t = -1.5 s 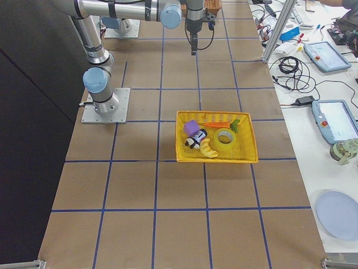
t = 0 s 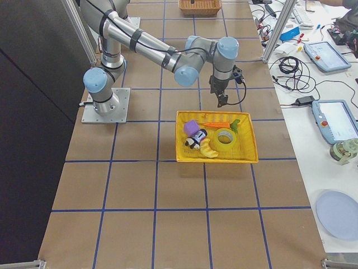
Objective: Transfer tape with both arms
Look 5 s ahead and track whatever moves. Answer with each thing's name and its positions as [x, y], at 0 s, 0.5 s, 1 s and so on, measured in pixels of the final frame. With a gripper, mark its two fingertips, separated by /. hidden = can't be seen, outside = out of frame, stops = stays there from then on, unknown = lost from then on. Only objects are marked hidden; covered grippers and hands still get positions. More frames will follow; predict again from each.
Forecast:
yellow tape roll: [225, 139] [225, 139] [225, 139] [225, 139] [225, 139] [225, 138] [226, 133] [224, 123] [211, 91] [196, 70] [182, 59]
right gripper: [219, 107]/[225, 104] [225, 120]/[231, 117] [231, 132]/[236, 130] [230, 134]/[235, 132] [229, 135]/[233, 132] [228, 133]/[232, 131] [227, 127]/[229, 125] [223, 115]/[225, 113] [211, 83]/[212, 82] [197, 62]/[199, 61] [185, 51]/[186, 50]

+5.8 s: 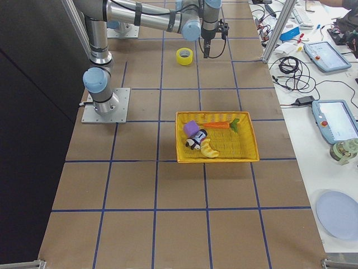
right gripper: [205, 58]/[206, 56] [202, 59]/[203, 56] [200, 59]/[201, 56] [199, 59]/[200, 56] [199, 58]/[200, 56] [199, 56]/[199, 54] [198, 53]/[198, 51] [197, 51]/[198, 49] [198, 54]/[199, 52] stops
left gripper: outside [181, 39]/[181, 37] [182, 47]/[182, 45] [184, 52]/[184, 50] [188, 48]/[188, 45] outside outside outside outside outside outside

